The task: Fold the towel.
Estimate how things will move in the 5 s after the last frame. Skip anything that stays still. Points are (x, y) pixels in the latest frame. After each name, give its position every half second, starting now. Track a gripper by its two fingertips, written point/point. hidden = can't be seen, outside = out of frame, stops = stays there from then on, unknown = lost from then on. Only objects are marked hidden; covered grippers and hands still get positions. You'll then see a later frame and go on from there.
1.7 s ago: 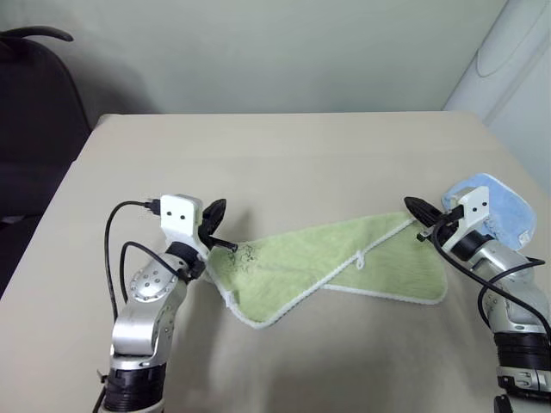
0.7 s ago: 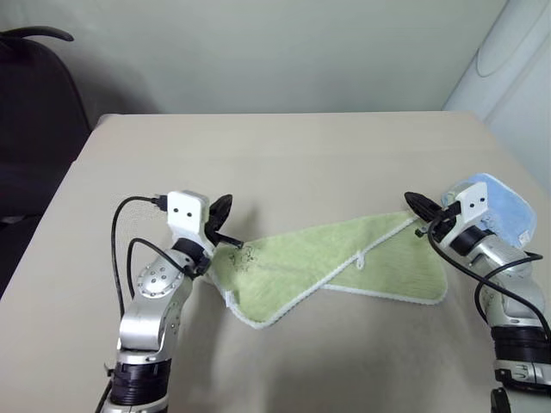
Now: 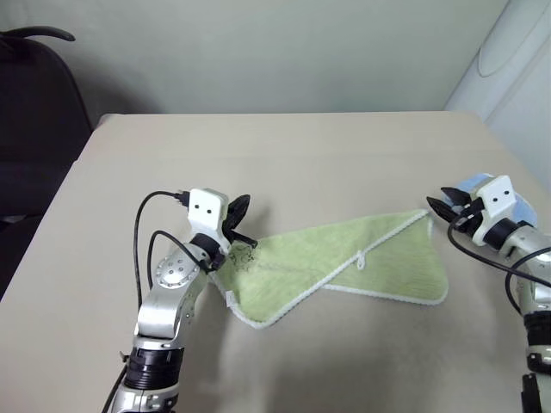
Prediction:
green towel: (327, 263) (327, 263) (327, 263) (327, 263) (327, 263) (327, 263) (327, 263) (329, 261) (336, 231) (344, 174) (347, 185)
left gripper: (247, 194)/(251, 196) (256, 203)/(259, 205) (260, 213)/(262, 216) (256, 226)/(258, 229) (252, 261)/(250, 280) (259, 310)/(248, 361) (263, 308)/(258, 339) (266, 301)/(265, 308) (254, 221)/(255, 225) (232, 134)/(234, 138) (232, 194)/(235, 198)
right gripper: (426, 197)/(441, 188) (422, 216)/(435, 193) (419, 224)/(428, 198) (417, 215)/(421, 204) (414, 212)/(415, 208) (411, 216)/(412, 212) (410, 219)/(412, 215) (414, 218)/(415, 213) (435, 188)/(437, 184) (473, 146)/(476, 142) (487, 190)/(489, 185)

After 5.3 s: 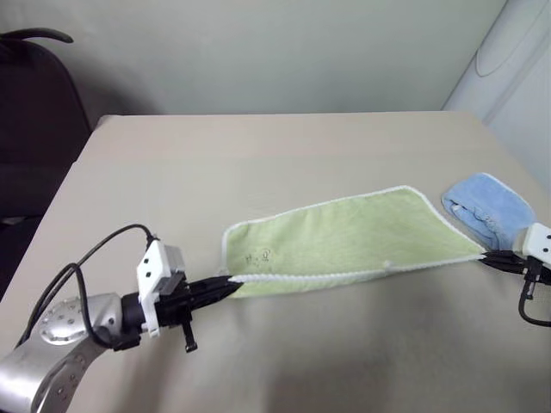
green towel: (347, 242) (342, 237) (330, 231) (328, 231) (328, 231) (327, 231) (324, 231) (328, 231) (319, 234) (314, 235) (313, 236)
left gripper: (241, 278)/(243, 283) (235, 250)/(237, 254) (226, 228)/(227, 231) (215, 234)/(237, 247) (192, 209)/(223, 222) (240, 220)/(264, 245) (255, 236)/(278, 264) (254, 246)/(276, 273) (239, 223)/(265, 245) (237, 226)/(264, 245) (217, 225)/(246, 234)
right gripper: (480, 259)/(481, 254) (450, 204)/(453, 200) (418, 192)/(420, 188) (417, 196)/(430, 164) (431, 205)/(434, 194) (431, 219)/(426, 209) (421, 209)/(414, 195) (424, 210)/(420, 202) (383, 207)/(385, 201) (346, 239)/(351, 222) (359, 211)/(363, 202)

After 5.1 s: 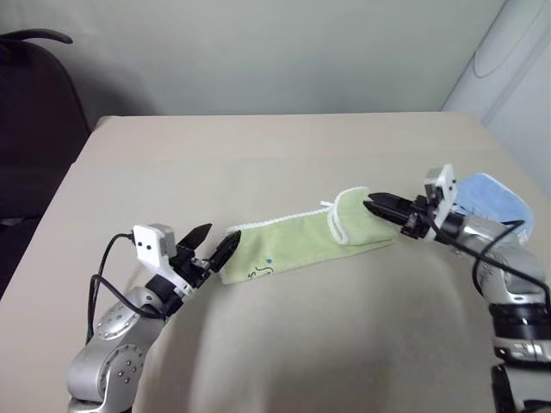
green towel: (313, 236) (310, 237) (311, 236) (320, 234) (308, 234) (285, 223) (320, 222) (332, 226) stops
left gripper: (213, 224)/(241, 231) (201, 257)/(230, 254) (238, 265)/(241, 262) (250, 250)/(253, 245) (229, 256)/(232, 250) (231, 216)/(235, 211) (328, 208)/(332, 204) (357, 228)/(361, 226) (335, 232)/(338, 232) (313, 235)/(315, 237) (299, 219)/(303, 219)
right gripper: (363, 202)/(368, 195) (342, 219)/(343, 217) (328, 212)/(330, 208) (337, 189)/(340, 187) (352, 183)/(355, 181) (360, 177)/(363, 175) (382, 172)/(384, 170) (390, 185)/(392, 183) (367, 208)/(369, 205) (345, 230)/(346, 228) (354, 220)/(362, 216)

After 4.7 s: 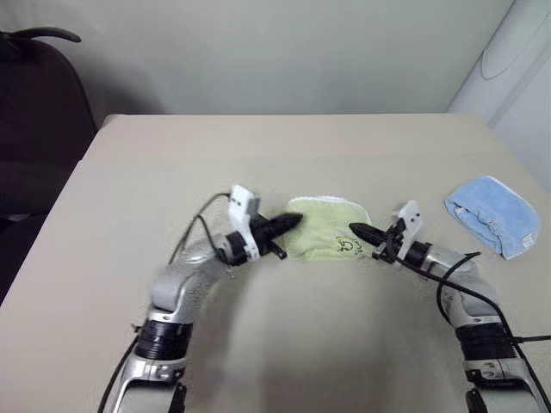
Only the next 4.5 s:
green towel: (332, 230) (332, 230) (332, 230) (343, 230) (348, 232) (293, 197) (173, 198) (112, 216) (114, 215) (117, 213)
left gripper: (300, 214)/(303, 217) (299, 222)/(303, 220) (297, 231)/(302, 224) (321, 238)/(331, 229) (329, 240)/(335, 234) (276, 200)/(280, 197) (164, 211)/(163, 206) (116, 235)/(113, 225) (101, 238)/(124, 231) (150, 221)/(187, 230)
right gripper: (349, 225)/(351, 223) (357, 217)/(369, 211) (365, 208)/(387, 200) (368, 206)/(391, 198) (371, 199)/(394, 192) (376, 191)/(401, 187) (374, 189)/(398, 185) (365, 191)/(389, 186) (357, 200)/(380, 192) (344, 207)/(366, 195)

